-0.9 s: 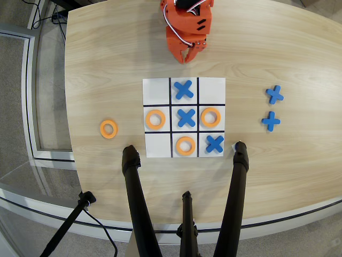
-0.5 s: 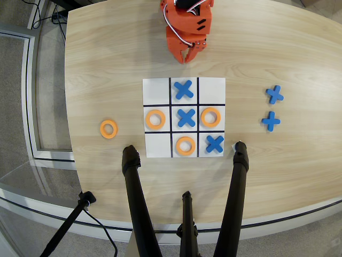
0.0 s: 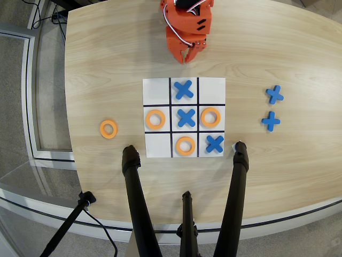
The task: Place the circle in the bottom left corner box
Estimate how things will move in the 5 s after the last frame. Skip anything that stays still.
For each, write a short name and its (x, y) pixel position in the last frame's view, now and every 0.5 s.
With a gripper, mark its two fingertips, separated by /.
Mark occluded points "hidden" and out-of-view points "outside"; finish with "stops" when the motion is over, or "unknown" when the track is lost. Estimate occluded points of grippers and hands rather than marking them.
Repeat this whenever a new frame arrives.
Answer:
orange ring: (108, 129) (108, 129) (108, 129) (108, 129) hidden hidden hidden hidden hidden hidden (213, 74)
gripper: (184, 61)/(184, 61) (184, 61)/(184, 61) (171, 54)/(174, 55) (132, 101)/(145, 108) (108, 132)/(124, 144) (111, 130)/(125, 141) (112, 128)/(125, 138) (114, 121)/(119, 125) (119, 103)/(120, 104) (147, 109)/(150, 110) (221, 75)/(224, 75)

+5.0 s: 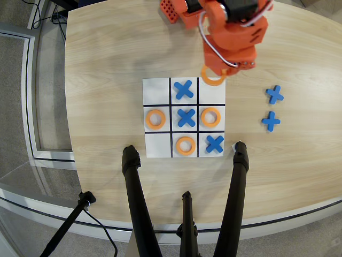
orange ring: (213, 74) (212, 88) (207, 91) (211, 91) (212, 89) hidden (213, 88) stops
gripper: (221, 75)/(224, 75) (219, 89)/(222, 89) (214, 91)/(216, 91) (218, 89)/(220, 89) (217, 86)/(224, 86) (220, 112)/(231, 111) (193, 77)/(204, 76) (186, 67)/(187, 67) (148, 53)/(148, 53) (130, 10)/(130, 10) (130, 11)/(130, 11)

